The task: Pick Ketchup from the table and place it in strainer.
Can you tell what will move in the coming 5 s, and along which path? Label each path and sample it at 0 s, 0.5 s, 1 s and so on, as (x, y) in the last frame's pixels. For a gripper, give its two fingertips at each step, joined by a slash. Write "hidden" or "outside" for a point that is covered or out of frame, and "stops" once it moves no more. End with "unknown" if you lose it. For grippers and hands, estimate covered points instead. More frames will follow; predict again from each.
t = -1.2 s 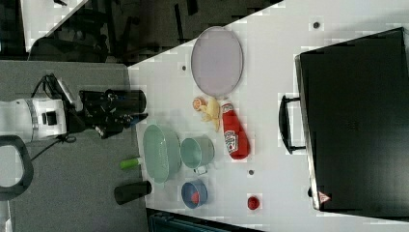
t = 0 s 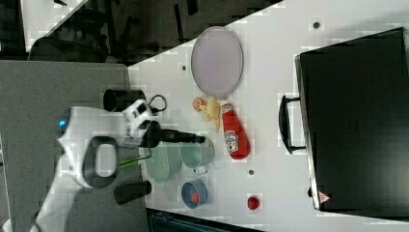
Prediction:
red ketchup bottle: (235, 132) (235, 132) (236, 132) (237, 131) (218, 129) (199, 127) (159, 123) (141, 136) (140, 147) (148, 150) (160, 153)
black robot gripper: (204, 140)/(194, 136) (219, 140)/(209, 137) (234, 141)/(224, 138) (249, 142)/(239, 139) (229, 140)/(220, 137) (208, 138)/(201, 134) (171, 135)/(164, 132) (152, 147)/(145, 144) (149, 157)/(143, 155) (155, 160)/(150, 158) (147, 150)/(140, 154)

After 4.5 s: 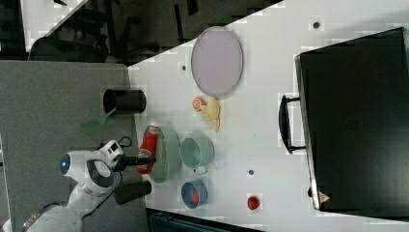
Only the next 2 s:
red ketchup bottle: (148, 150) (159, 152) (162, 153) stops
black robot gripper: (155, 161)/(150, 158) (147, 150)/(141, 154) (147, 147)/(139, 144) (150, 147)/(140, 131) (154, 146)/(140, 119)

